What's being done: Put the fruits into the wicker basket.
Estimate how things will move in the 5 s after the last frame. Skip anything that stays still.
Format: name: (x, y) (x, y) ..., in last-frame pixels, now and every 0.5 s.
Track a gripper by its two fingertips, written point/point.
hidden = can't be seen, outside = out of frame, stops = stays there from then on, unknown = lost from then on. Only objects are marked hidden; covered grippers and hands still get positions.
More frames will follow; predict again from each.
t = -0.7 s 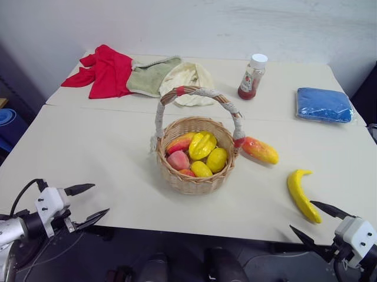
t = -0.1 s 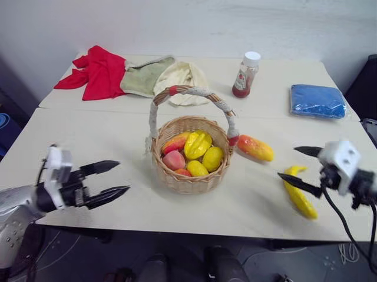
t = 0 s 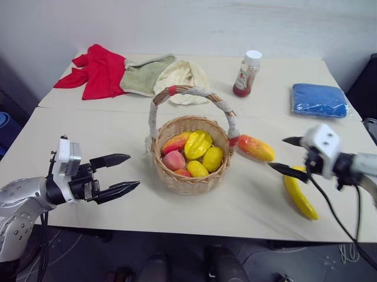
red-orange mango: (257, 149) (234, 145) (211, 142) (196, 140) (194, 150) (191, 159) stops
yellow banana: (298, 192) (298, 192) (298, 192) (298, 192) (298, 192) (298, 192) (296, 188) (294, 185) (248, 167) (195, 144) (179, 139)
left gripper: (131, 156)/(140, 182) (138, 155)/(145, 183) (145, 153)/(149, 184) (151, 155)/(154, 187) (167, 158)/(168, 192) (178, 160)/(178, 196) (174, 162)/(175, 197) (170, 163)/(173, 199) (157, 160)/(164, 194) (142, 156)/(156, 184) (140, 159)/(154, 187)
right gripper: (282, 140)/(267, 163) (247, 136)/(234, 160) (213, 132)/(201, 157) (226, 144)/(210, 164) (304, 188)/(281, 206) (371, 234)/(342, 250) (341, 214)/(321, 226) (310, 193)/(300, 202) (255, 166)/(249, 178) (214, 142)/(209, 158) (237, 144)/(233, 162)

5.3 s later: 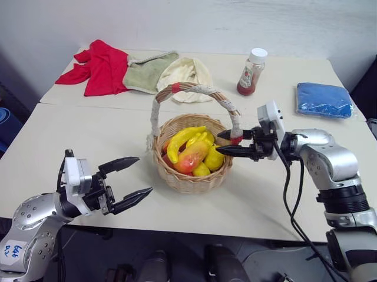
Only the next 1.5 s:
red-orange mango: (191, 156) (223, 142) (279, 116) (285, 127)
yellow banana: (179, 139) (216, 122) (283, 99) (292, 114)
wicker fruit basket: (193, 149) (228, 133) (289, 108) (292, 122)
left gripper: (140, 159)/(153, 188) (158, 147)/(167, 177) (174, 142)/(180, 170) (173, 143)/(179, 172)
right gripper: (217, 135)/(215, 149) (257, 135)/(254, 139) (311, 120)/(305, 122) (324, 142)/(299, 155)

